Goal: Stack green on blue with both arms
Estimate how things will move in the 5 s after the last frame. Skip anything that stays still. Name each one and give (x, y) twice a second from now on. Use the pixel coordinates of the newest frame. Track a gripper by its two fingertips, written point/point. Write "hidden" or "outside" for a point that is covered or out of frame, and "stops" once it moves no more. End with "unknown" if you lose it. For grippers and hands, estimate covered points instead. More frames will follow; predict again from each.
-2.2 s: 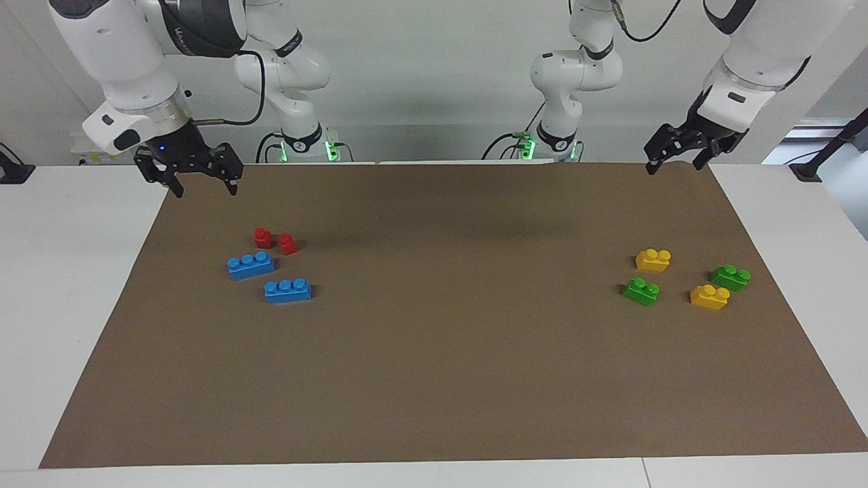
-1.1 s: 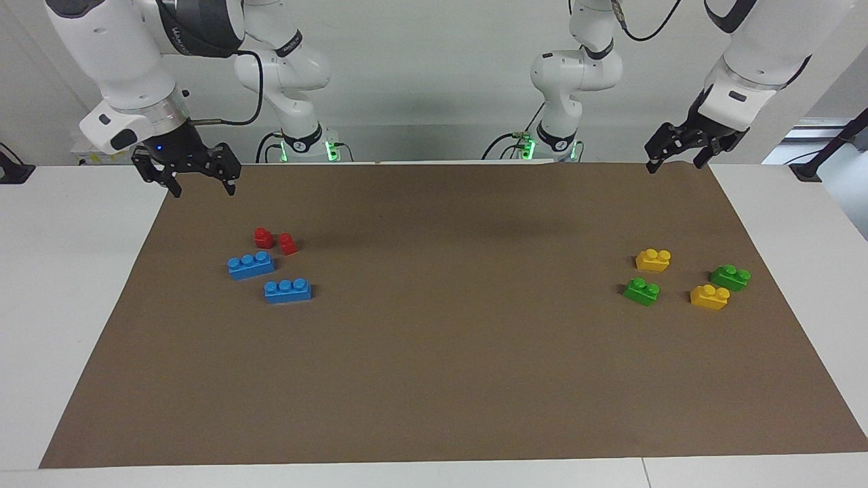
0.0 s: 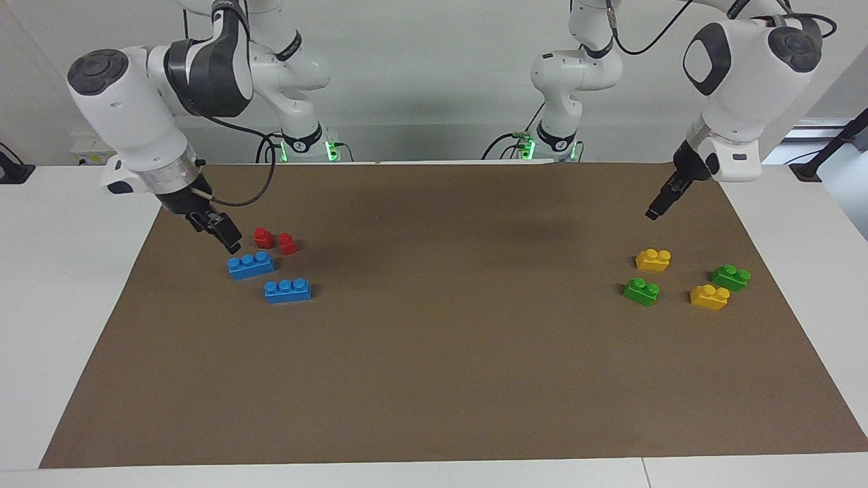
robot's left gripper: (654, 215)/(673, 190) (664, 258)/(675, 229) (664, 286)/(667, 255) (654, 306)/(655, 274) (650, 307)/(651, 275) (646, 310)/(648, 278) (645, 309)/(648, 280) (647, 307)/(650, 282) (646, 302)/(648, 291) (648, 303)/(650, 292) (658, 289)/(658, 278)
robot's right gripper: (204, 230)/(235, 250) (227, 248)/(244, 276) (248, 257)/(256, 289) (258, 264)/(261, 297) (255, 266)/(253, 300) (262, 269)/(261, 304) (270, 272)/(268, 306) (272, 279)/(270, 312) (275, 284)/(274, 311) (277, 292)/(276, 306) (272, 300)/(272, 312)

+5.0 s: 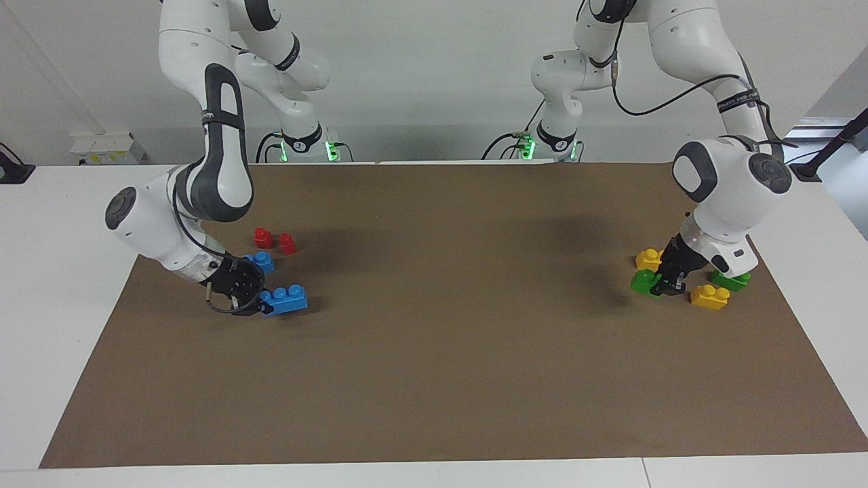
long blue brick: (283, 300) (340, 291) (411, 269) (419, 271) (440, 265) (455, 262) (455, 266) stops
green brick: (648, 282) (626, 253) (592, 234) (553, 226) (543, 225) (533, 223) (505, 224) (488, 229) (473, 239) (462, 248) (455, 253)
robot's left gripper: (657, 292)/(657, 281) (636, 263)/(635, 251) (601, 242)/(598, 230) (562, 235)/(558, 223) (554, 233)/(550, 221) (547, 231)/(542, 219) (515, 231)/(510, 221) (498, 236)/(494, 226) (480, 247)/(477, 237) (470, 255)/(467, 245) (462, 260)/(460, 250)
robot's right gripper: (271, 299)/(271, 311) (327, 291)/(328, 303) (398, 266)/(399, 278) (402, 269)/(402, 281) (428, 262)/(428, 273) (441, 259)/(442, 270) (443, 263)/(443, 273) stops

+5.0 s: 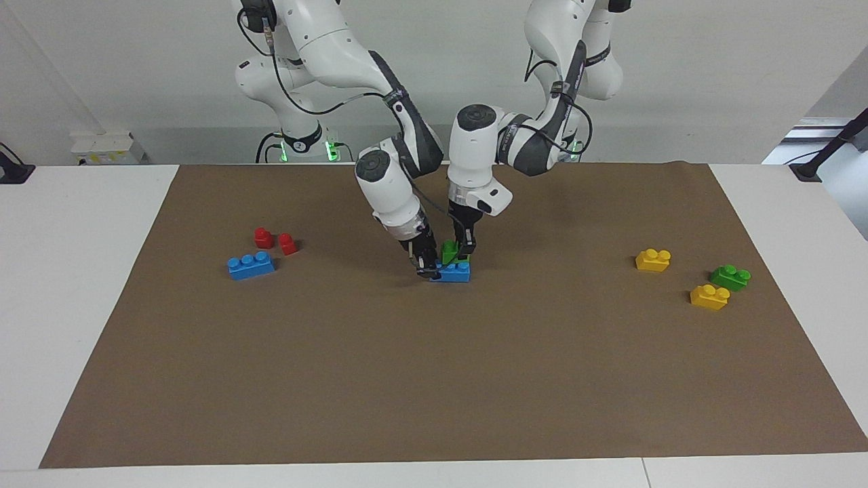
robot's left gripper: (462, 260)/(459, 250) (462, 262)/(459, 253) (464, 269)/(462, 260) (470, 278)/(466, 257) (493, 275)/(486, 248) (524, 275)/(521, 246) (577, 283)/(581, 253) (616, 273)/(640, 249) (637, 249)/(673, 234) (654, 204)/(697, 198) (651, 184)/(694, 179)
robot's right gripper: (438, 268)/(438, 278) (438, 268)/(438, 278) (438, 268)/(438, 278) (437, 268)/(437, 280) (417, 267)/(412, 297) (350, 270)/(354, 300) (282, 247)/(306, 267) (235, 207)/(277, 214) (201, 186)/(249, 187) (192, 179)/(241, 180) (191, 181)/(241, 182)

